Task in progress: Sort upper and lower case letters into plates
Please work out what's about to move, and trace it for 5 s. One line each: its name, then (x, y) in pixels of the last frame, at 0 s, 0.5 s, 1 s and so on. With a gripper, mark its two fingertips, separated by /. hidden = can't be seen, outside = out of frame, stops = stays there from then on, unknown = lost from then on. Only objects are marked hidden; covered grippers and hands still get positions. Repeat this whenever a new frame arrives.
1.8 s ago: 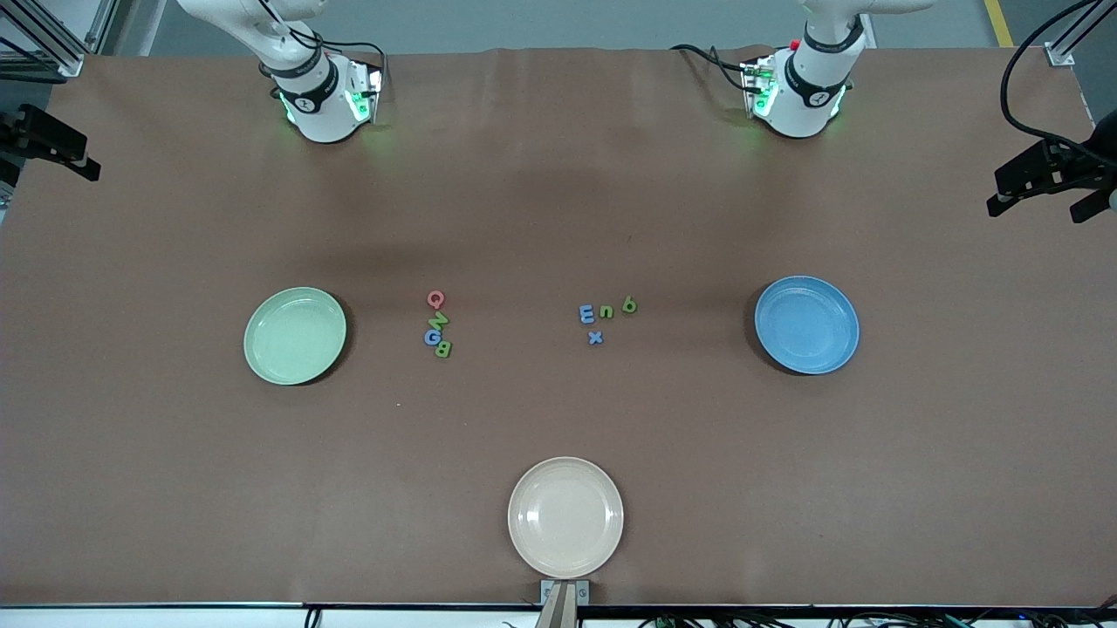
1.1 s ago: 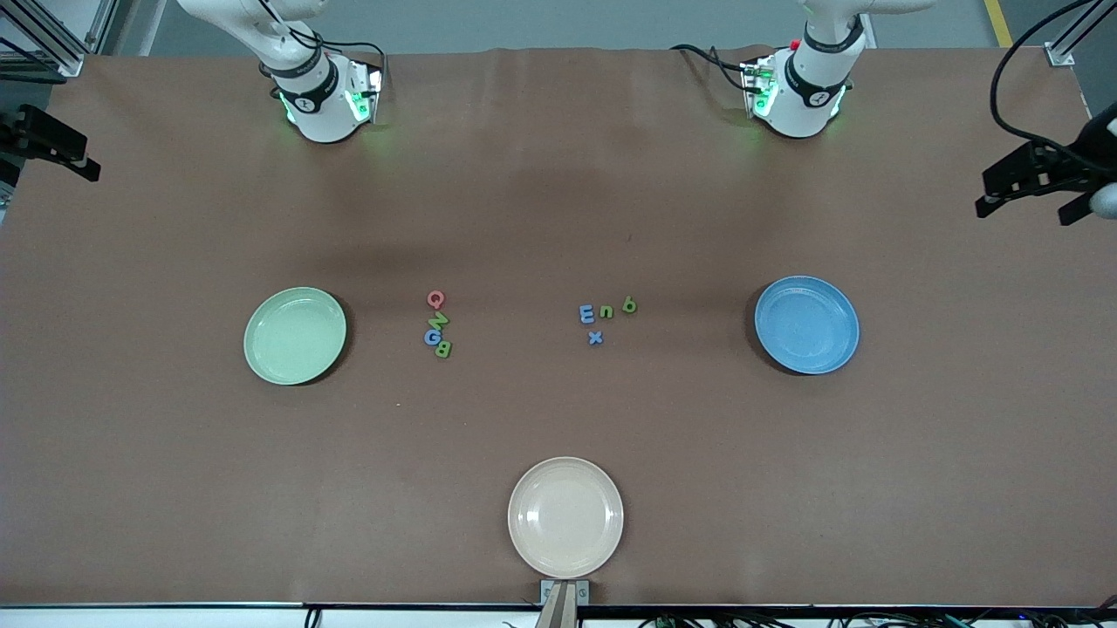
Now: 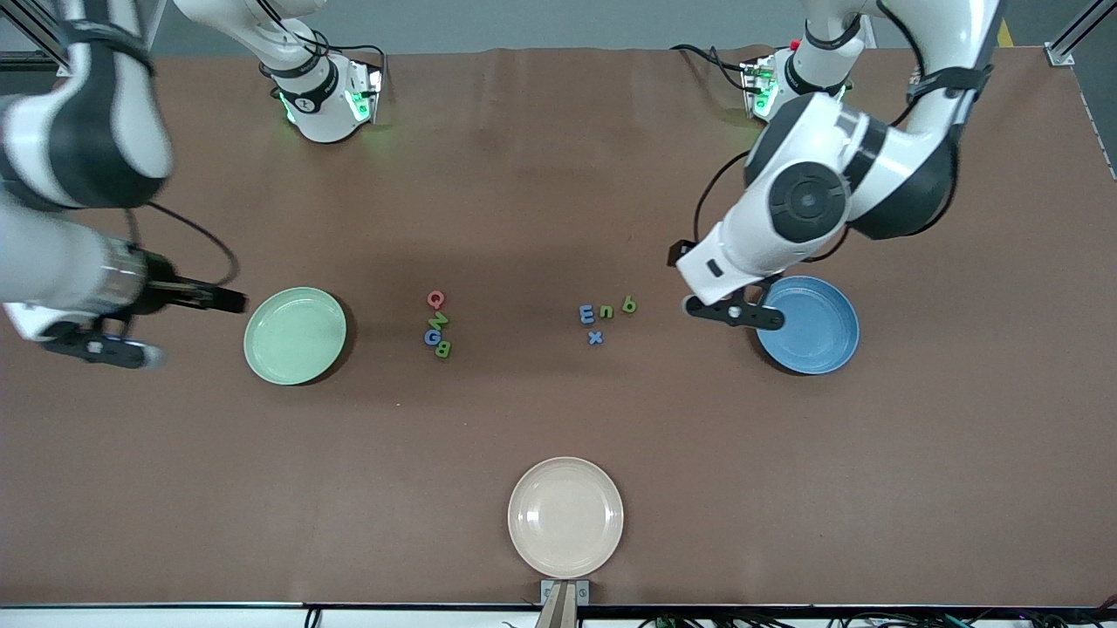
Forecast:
robot's left gripper: (683, 268)/(739, 278) (630, 275)/(680, 286) (627, 284)/(670, 298) (621, 300)/(658, 314) (618, 306)/(649, 318) (619, 307)/(647, 317) (617, 304)/(641, 313) (622, 307)/(636, 313) (631, 302)/(643, 307) (680, 308)/(694, 313) (773, 328)/(788, 333)
robot's right gripper: (187, 293)/(245, 305) (317, 325)/(366, 340) (396, 354)/(438, 371) (422, 362)/(457, 377) (428, 363)/(454, 374) (430, 357)/(455, 368) (437, 346)/(461, 356) (442, 348)/(455, 354) (420, 354)/(432, 359) (291, 345)/(305, 348) (286, 314)/(299, 317)

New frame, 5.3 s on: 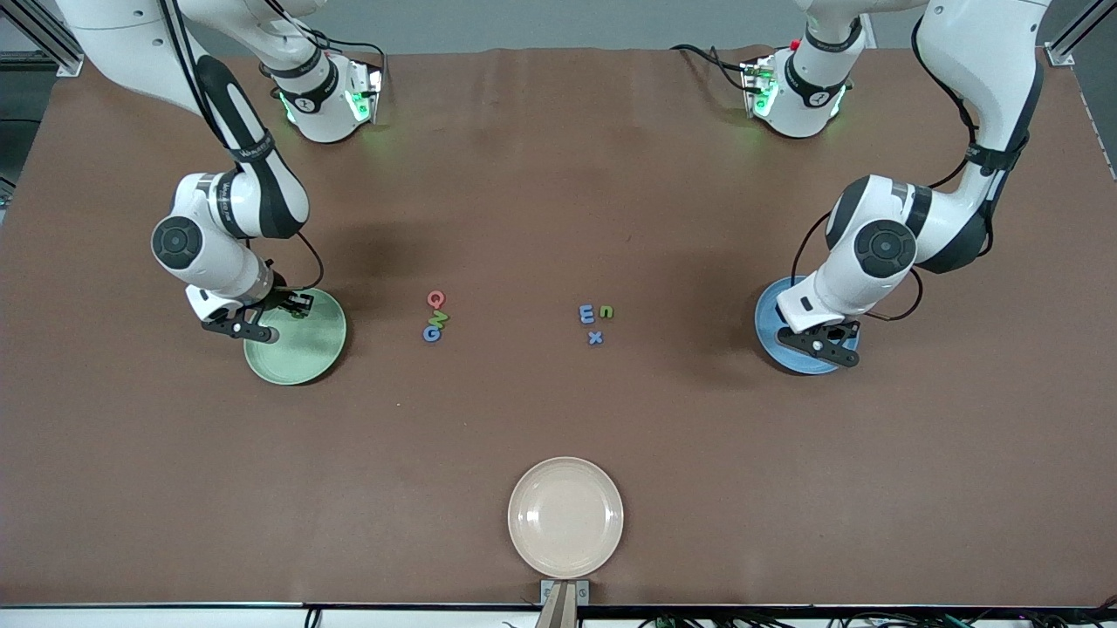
robot's left gripper: (795, 331)/(809, 336) (794, 319)/(807, 324) (794, 315)/(807, 320) (782, 309)/(819, 324) (705, 292)/(753, 301) (611, 284)/(656, 286) (594, 304)/(638, 303) (595, 310)/(631, 310) (599, 311)/(628, 311) stops
robot's right gripper: (292, 309)/(304, 311) (278, 310)/(315, 317) (323, 318)/(366, 332) (396, 327)/(434, 341) (423, 337)/(446, 346) (428, 339)/(442, 344) (421, 337)/(435, 342) (327, 346)/(342, 349) (312, 326)/(327, 328) (300, 323)/(328, 329) (336, 319)/(377, 332)

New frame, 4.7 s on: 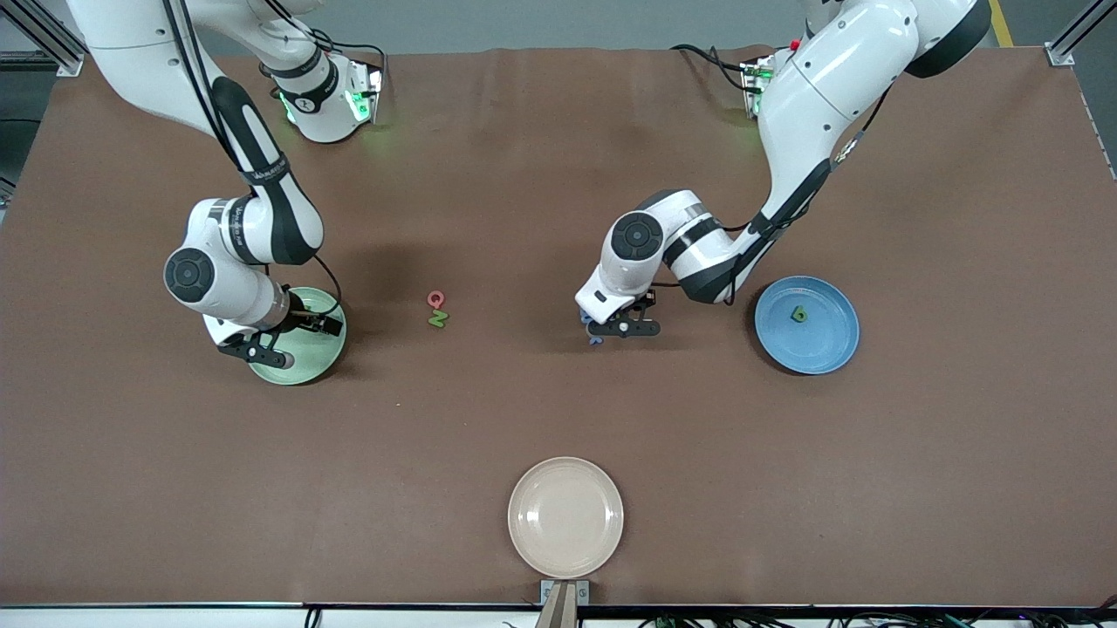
green letter N: (438, 321) hidden (438, 321) (438, 321) (438, 321) hidden hidden hidden (274, 345) hidden hidden
robot's left gripper: (606, 312)/(620, 312) (619, 310)/(632, 311) (704, 323)/(718, 325) (792, 334)/(805, 336) (813, 330)/(826, 333) (814, 328)/(827, 331) (789, 327)/(825, 338) (700, 319)/(748, 322) (607, 316)/(652, 311) (573, 326)/(616, 315) (578, 340)/(619, 327)
robot's right gripper: (296, 321)/(335, 331) (377, 314)/(417, 328) (425, 312)/(465, 323) (430, 315)/(458, 324) (436, 318)/(451, 323) (383, 326)/(399, 330) (278, 335)/(295, 337) (259, 341)/(275, 342) (266, 342)/(283, 343) (279, 332)/(323, 338) (374, 304)/(417, 317)

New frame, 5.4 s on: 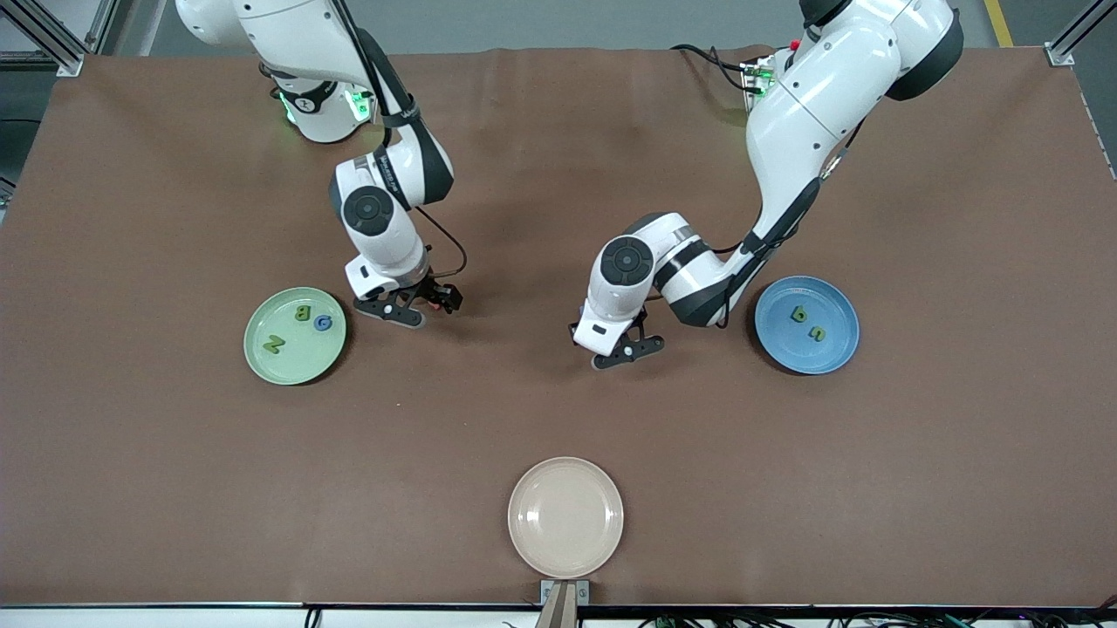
red letter Q: hidden hidden (436, 300) hidden hidden hidden hidden hidden (309, 349) stops
robot's left gripper: (586, 342)/(618, 332) (578, 335)/(611, 326) (582, 337)/(608, 330) (586, 339)/(604, 334) (589, 343)/(602, 340) (642, 337)/(656, 335) (740, 321)/(755, 321) (782, 318)/(795, 319) (771, 313)/(785, 315) (775, 310)/(816, 316) (703, 288)/(754, 287)
robot's right gripper: (408, 297)/(449, 309) (420, 301)/(451, 309) (432, 302)/(447, 306) (430, 301)/(444, 306) (353, 329)/(369, 332) (265, 353)/(282, 354) (287, 355)/(304, 355) (280, 353)/(317, 354) (199, 357)/(251, 358) (79, 342)/(143, 346) (64, 343)/(130, 347)

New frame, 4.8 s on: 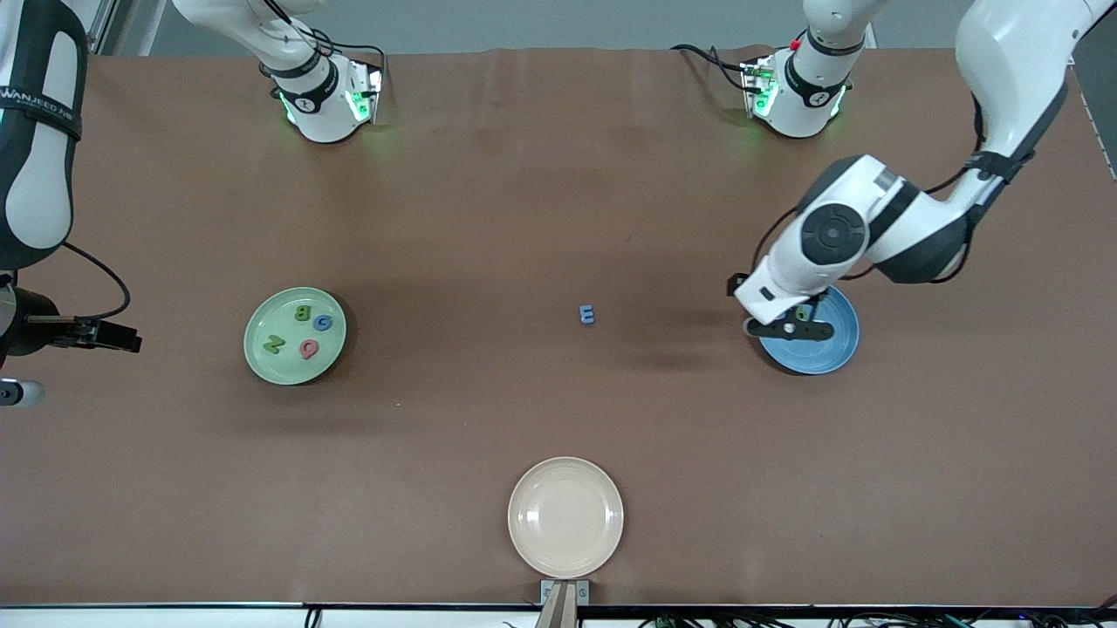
robot's left gripper: (741, 296)/(792, 298) (618, 285)/(666, 276) (577, 307)/(620, 295) (567, 312)/(606, 300) (570, 313)/(598, 305) (572, 319)/(599, 311) (579, 323)/(592, 319) (583, 326)/(595, 322) (654, 318)/(669, 315) (773, 314)/(788, 313) (800, 328)/(814, 329)
robot's right gripper: (70, 341)/(135, 345) (65, 336)/(132, 340) (64, 313)/(128, 316) (61, 308)/(126, 309) (63, 293)/(128, 292) (60, 261)/(128, 258) (47, 219)/(117, 216) (37, 205)/(106, 202) (15, 188)/(89, 185) (13, 186)/(88, 185) (23, 187)/(98, 185)

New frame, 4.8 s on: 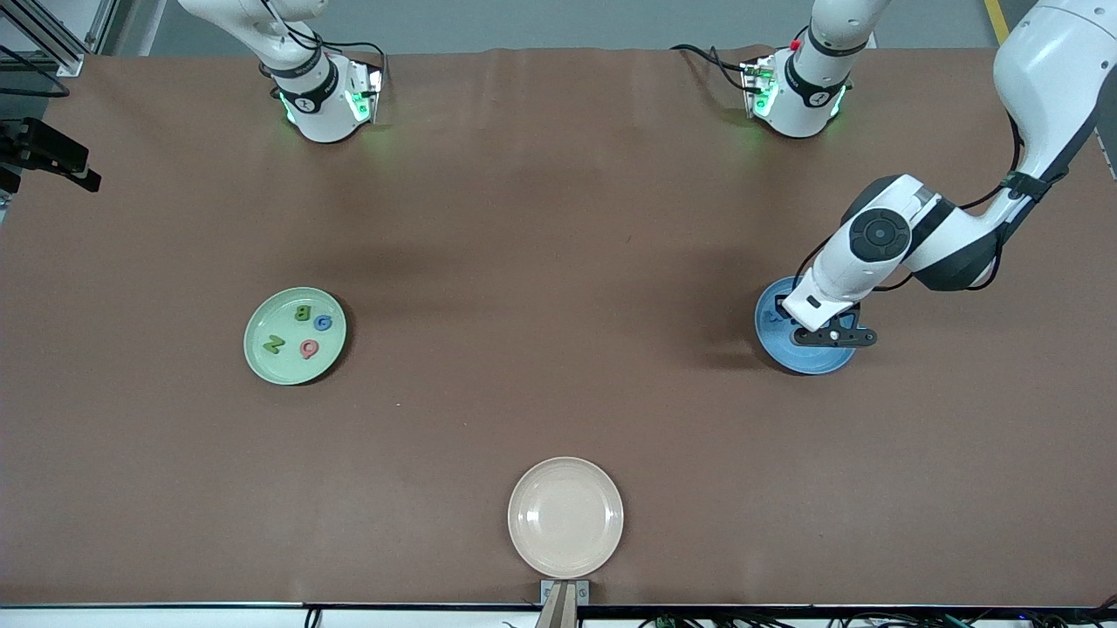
robot's left gripper: (796, 321)/(810, 322) (794, 337)/(810, 338) (773, 341)/(821, 345) (789, 343)/(836, 346) (772, 323)/(818, 330) (774, 303)/(820, 311) (851, 288)/(909, 292) (944, 254)/(1015, 253) (979, 234)/(1054, 231) (981, 224)/(1056, 222) (985, 224)/(1059, 221)

